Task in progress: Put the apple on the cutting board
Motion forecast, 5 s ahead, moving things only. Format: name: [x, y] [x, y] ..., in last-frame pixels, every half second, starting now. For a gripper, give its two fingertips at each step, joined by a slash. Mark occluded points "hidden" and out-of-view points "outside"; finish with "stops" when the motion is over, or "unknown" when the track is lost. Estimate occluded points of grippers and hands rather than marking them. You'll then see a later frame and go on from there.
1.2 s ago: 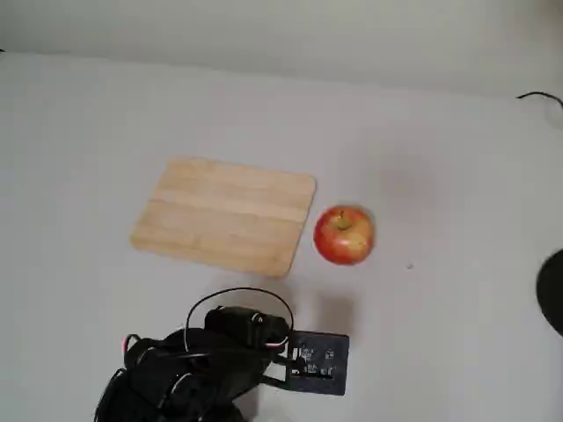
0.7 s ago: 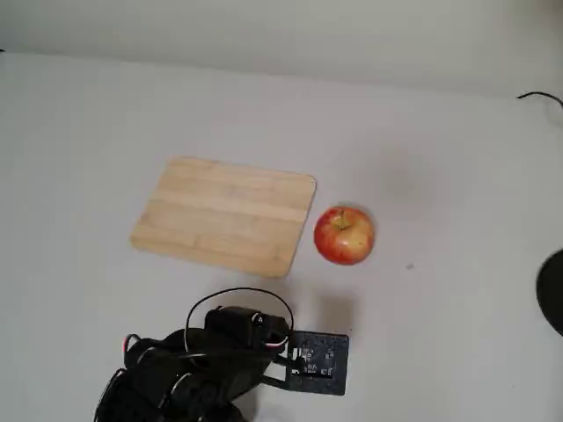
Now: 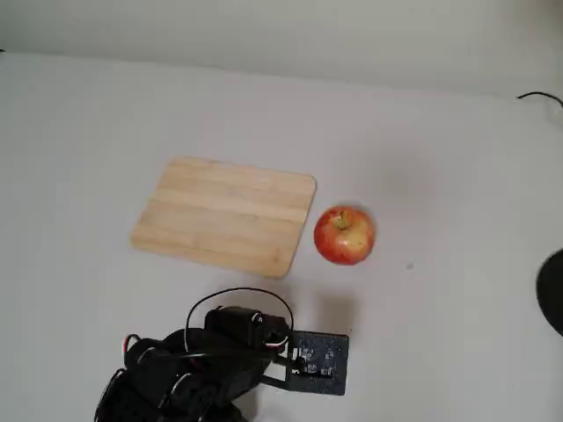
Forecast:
red and yellow apple: [344, 235] [344, 235] [344, 235] [344, 235] [344, 235] [344, 235] [344, 235] [341, 232] [338, 229] [274, 196] [225, 190]
black robot gripper: [242, 353]/[246, 342] [240, 352]/[244, 339] [268, 321]/[273, 294] [296, 290]/[303, 249] [322, 268]/[331, 213] [336, 277]/[348, 215] [334, 275]/[347, 215] [330, 268]/[344, 211] [327, 261]/[341, 208] [272, 228]/[270, 177] [227, 222]/[219, 172]

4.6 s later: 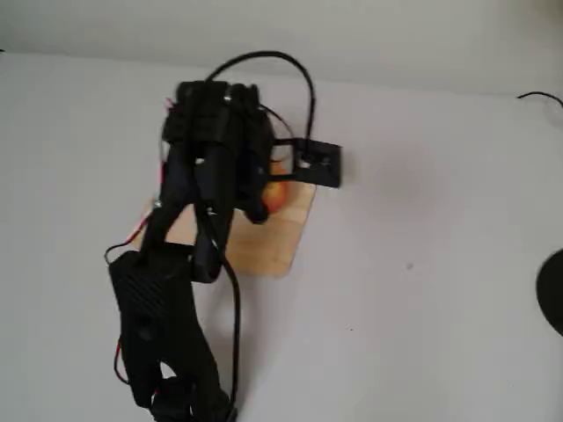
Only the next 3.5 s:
red and yellow apple: [259, 187] [217, 191] [210, 199] [210, 199] stops
black robot gripper: [259, 220]/[252, 169] [219, 223]/[211, 173] [213, 230]/[204, 180] [214, 228]/[204, 180] [215, 234]/[204, 181] [238, 223]/[228, 177] [265, 206]/[258, 171] [288, 193]/[281, 166]

